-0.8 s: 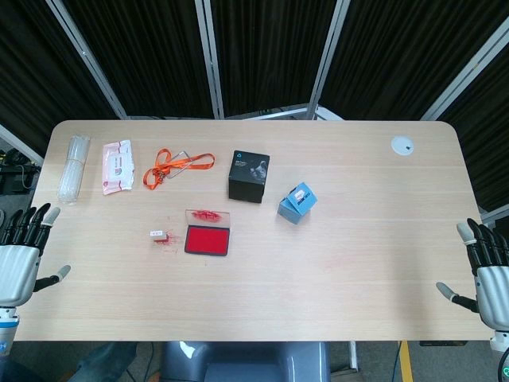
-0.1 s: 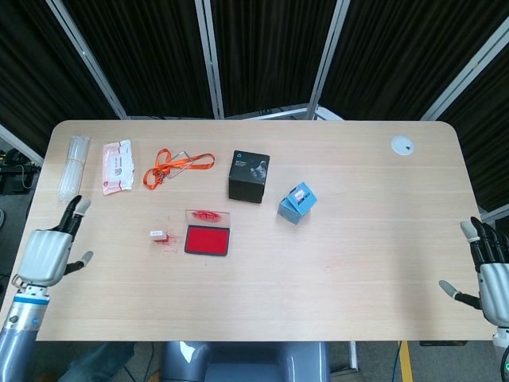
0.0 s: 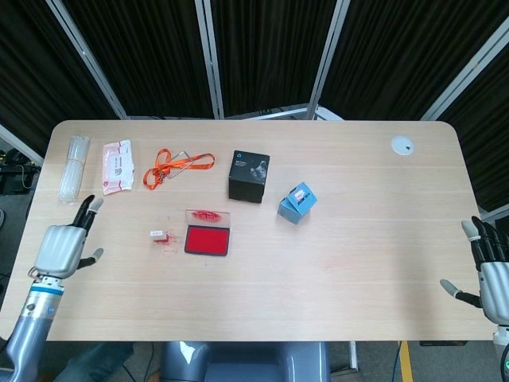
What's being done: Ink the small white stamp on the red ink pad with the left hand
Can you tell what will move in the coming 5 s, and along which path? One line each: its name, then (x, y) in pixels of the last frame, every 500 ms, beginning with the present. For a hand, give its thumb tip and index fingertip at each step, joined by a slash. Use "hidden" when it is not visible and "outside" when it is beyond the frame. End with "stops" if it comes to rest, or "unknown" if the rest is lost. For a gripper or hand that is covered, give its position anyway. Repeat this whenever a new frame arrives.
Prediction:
small white stamp: (159, 236) (159, 236) (159, 236) (159, 236) (159, 236) (159, 235) (160, 233) (182, 237) (200, 240) (205, 240) (205, 240)
left robot hand: (102, 250)/(102, 200) (139, 236)/(142, 204) (149, 240)/(151, 219) (154, 239)/(155, 221) (158, 238)/(158, 225) (159, 238)/(159, 229) (160, 236)/(160, 227) (182, 239)/(182, 230) (200, 242)/(202, 232) (205, 242)/(206, 232) (205, 242)/(206, 233)
right robot hand: (441, 281)/(464, 222) (444, 279)/(464, 222) (443, 280)/(464, 222) (443, 280)/(463, 222) (443, 280)/(463, 222) (443, 280)/(464, 222) (444, 280)/(464, 222) (447, 279)/(469, 221) (453, 277)/(478, 218) (458, 275)/(483, 216) (458, 275)/(483, 216)

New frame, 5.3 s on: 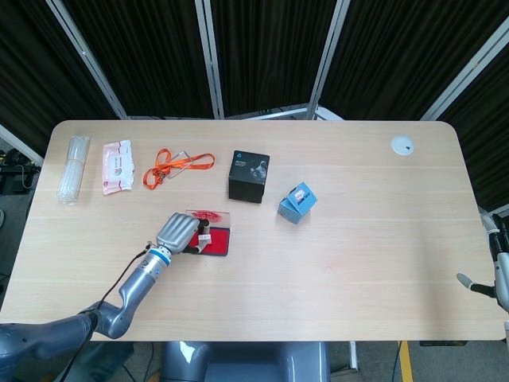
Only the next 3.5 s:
small white stamp: (205, 240) (205, 240) (193, 229) (164, 231) (158, 241) (161, 245) stops
left robot hand: (205, 242)/(207, 233) (205, 243)/(207, 234) (193, 232)/(194, 223) (163, 234)/(164, 226) (156, 243)/(158, 235) (158, 251)/(163, 235) (148, 250)/(153, 215) (134, 242)/(135, 194)

